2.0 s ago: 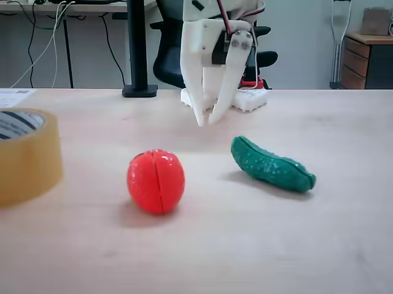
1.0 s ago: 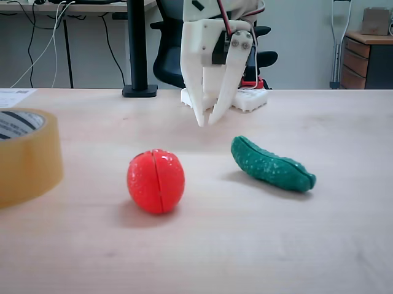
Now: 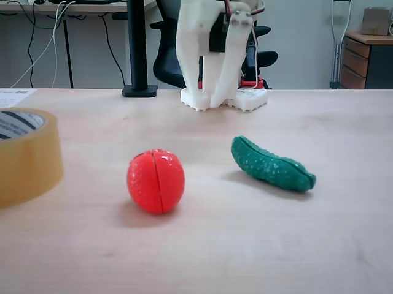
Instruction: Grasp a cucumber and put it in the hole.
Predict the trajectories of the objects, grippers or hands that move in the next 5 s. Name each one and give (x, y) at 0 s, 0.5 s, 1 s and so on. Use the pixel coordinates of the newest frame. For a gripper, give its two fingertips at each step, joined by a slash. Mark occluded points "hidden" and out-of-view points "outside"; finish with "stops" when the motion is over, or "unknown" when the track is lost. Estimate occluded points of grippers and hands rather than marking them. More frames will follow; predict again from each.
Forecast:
gripper: (196, 106)/(201, 106) (190, 33)/(202, 33) (225, 67)/(253, 68) (259, 88)/(290, 88) (239, 72)/(270, 72) (239, 72)/(279, 75) (238, 101)/(289, 118) (250, 144)/(282, 142) (256, 166)/(282, 159) (257, 185)/(283, 174) (256, 184)/(274, 175)

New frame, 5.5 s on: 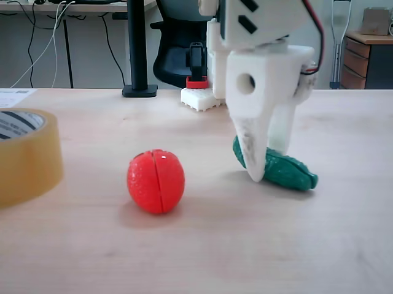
green toy cucumber: (274, 165) (245, 127) (231, 116) (268, 194) stops
gripper: (255, 180)/(266, 174) (257, 158)/(269, 153) (177, 98)/(198, 99) (98, 70)/(129, 76) (193, 29)/(252, 43) outside outside (246, 88)/(315, 87) (245, 154)/(316, 154) (244, 183)/(309, 183) (244, 205)/(304, 205)

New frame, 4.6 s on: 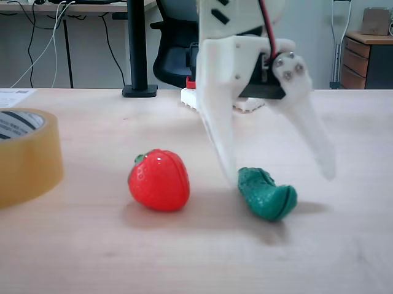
green toy cucumber: (266, 194) (266, 194) (266, 194) (263, 192) (253, 157) (192, 87) (72, 23) (13, 33) (1, 37) hidden hidden
gripper: (244, 189)/(308, 189) (244, 206)/(300, 206) (245, 208)/(274, 208) (245, 207)/(265, 207) (248, 178)/(270, 178) (189, 93)/(212, 95) (63, 43)/(83, 46) outside outside outside outside

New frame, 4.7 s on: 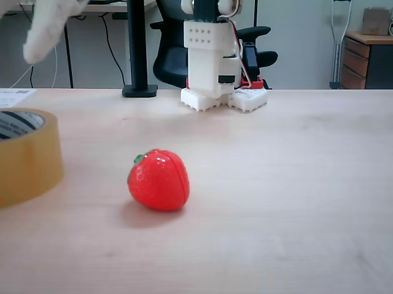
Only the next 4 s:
gripper: outside outside/(2, 62) outside/(12, 2) outside (177, 31)/(208, 33) (197, 104)/(209, 105) (204, 121)/(204, 121) stops

